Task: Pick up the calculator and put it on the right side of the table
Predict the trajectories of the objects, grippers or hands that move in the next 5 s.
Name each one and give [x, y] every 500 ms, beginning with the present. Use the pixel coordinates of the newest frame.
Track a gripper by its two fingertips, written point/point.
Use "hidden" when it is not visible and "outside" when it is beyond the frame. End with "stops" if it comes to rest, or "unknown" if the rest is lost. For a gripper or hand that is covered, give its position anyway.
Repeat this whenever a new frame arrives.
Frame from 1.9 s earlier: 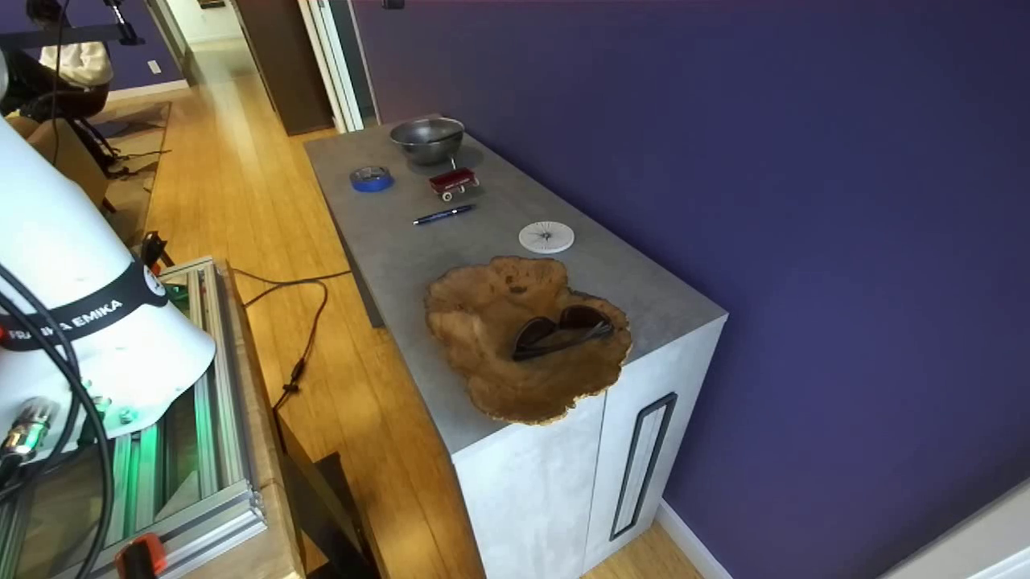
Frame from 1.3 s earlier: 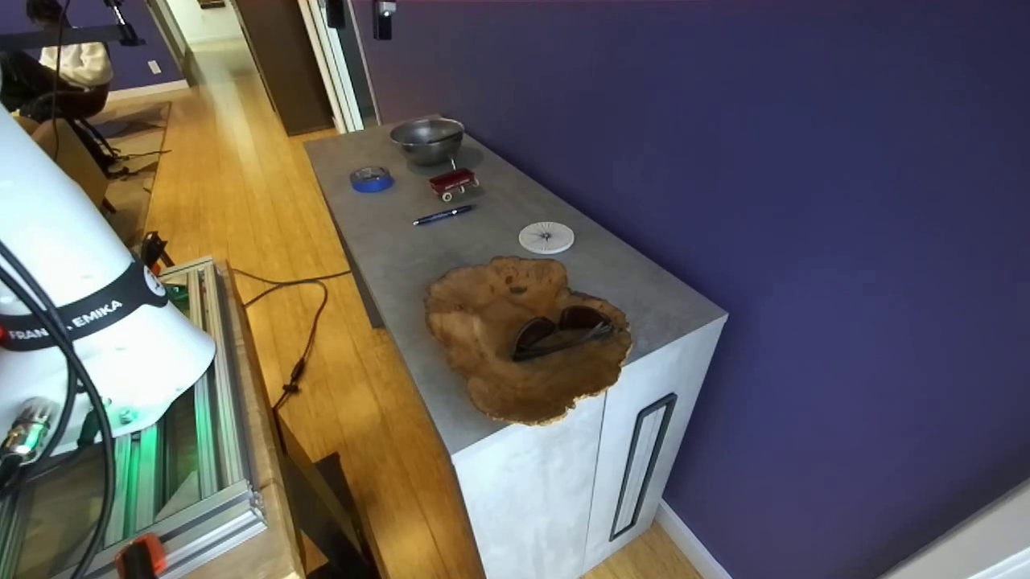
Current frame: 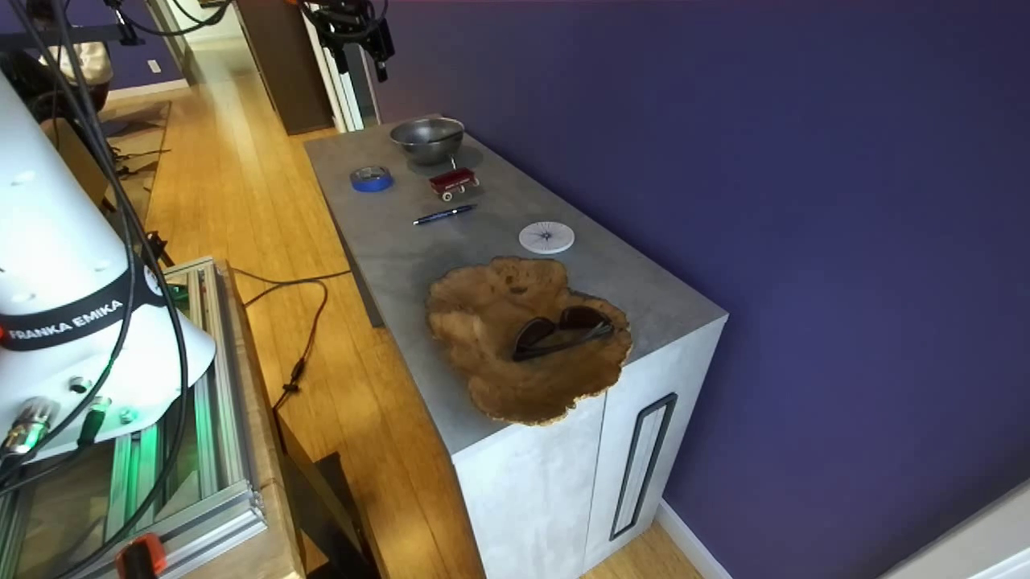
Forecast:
gripper: [383, 79]/[347, 72] [384, 89]/[350, 76] [420, 99]/[390, 84] [452, 121]/[426, 103] [451, 117]/[425, 99] [460, 122]/[431, 105] [461, 128]/[434, 111] [465, 132]/[438, 115] [457, 134]/[431, 116] stops

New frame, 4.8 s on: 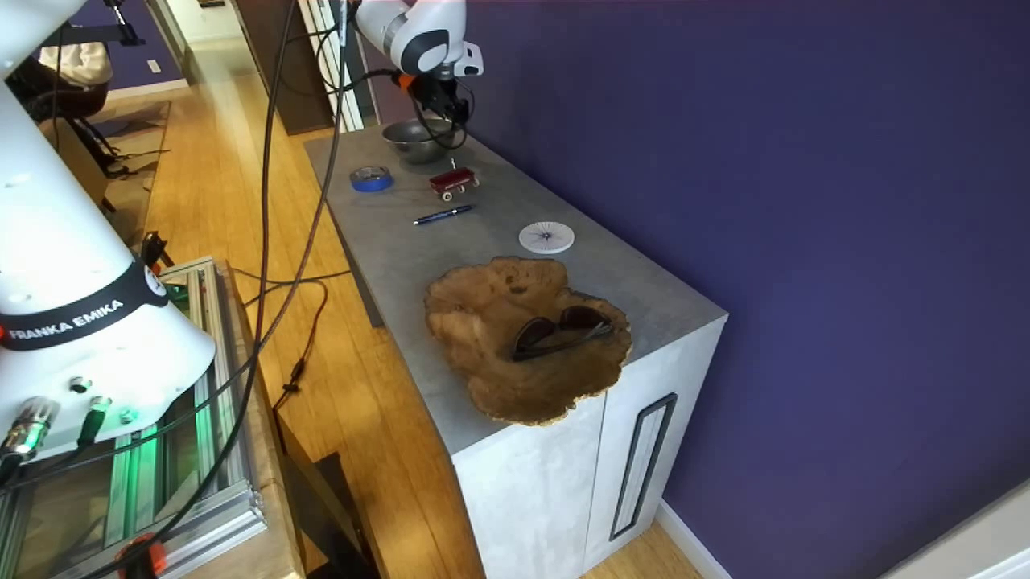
gripper: [454, 129]/[427, 110] [449, 127]/[422, 108] [447, 125]/[420, 106] [454, 121]/[427, 103] [458, 127]/[435, 112] [458, 130]/[441, 118] [452, 134]/[441, 126] [448, 130]/[441, 126] [448, 123]/[442, 119] [461, 116]/[454, 113] [453, 133]/[444, 128]

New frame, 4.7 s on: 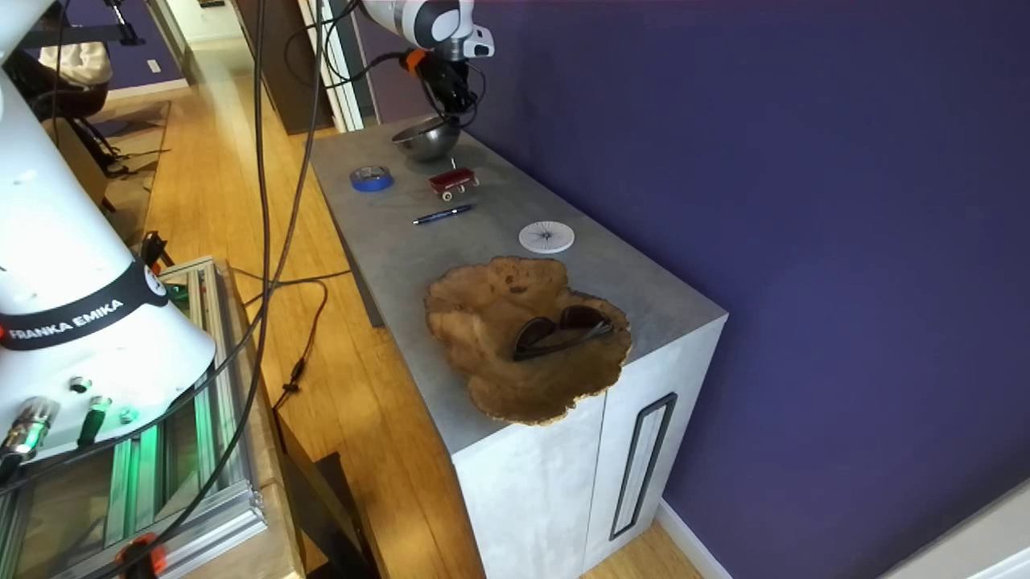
gripper: [456, 122]/[450, 119] [455, 137]/[442, 130] [454, 117]/[430, 103] [426, 110]/[408, 92] [417, 116]/[402, 96] [419, 137]/[415, 119] [422, 141]/[420, 122] [422, 140]/[419, 119] [426, 142]/[422, 122] [431, 145]/[426, 126] [434, 148]/[431, 139]

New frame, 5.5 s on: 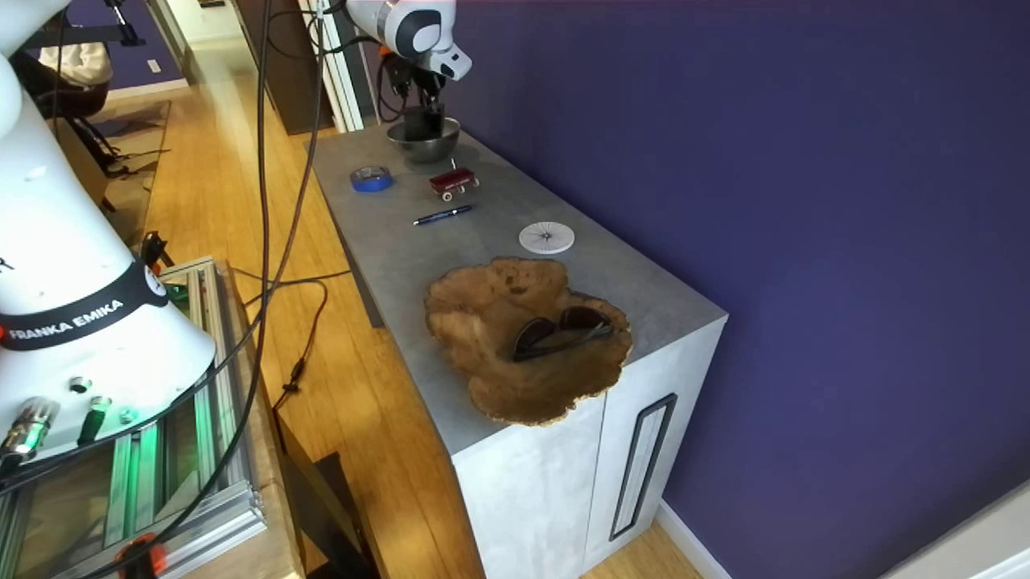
dark calculator: [423, 125] [436, 107] [436, 116] [436, 110] [449, 97] [471, 141] [487, 164] [512, 191] [529, 203] [534, 210] [535, 216]
gripper: [428, 130]/[426, 125] [440, 109]/[439, 103] [443, 118]/[440, 113] [441, 112]/[439, 107] [454, 98]/[451, 91] [474, 151]/[472, 145] [486, 170]/[483, 162] [510, 190]/[506, 182] [531, 198]/[527, 190] [543, 212]/[540, 202] [570, 229]/[564, 198]

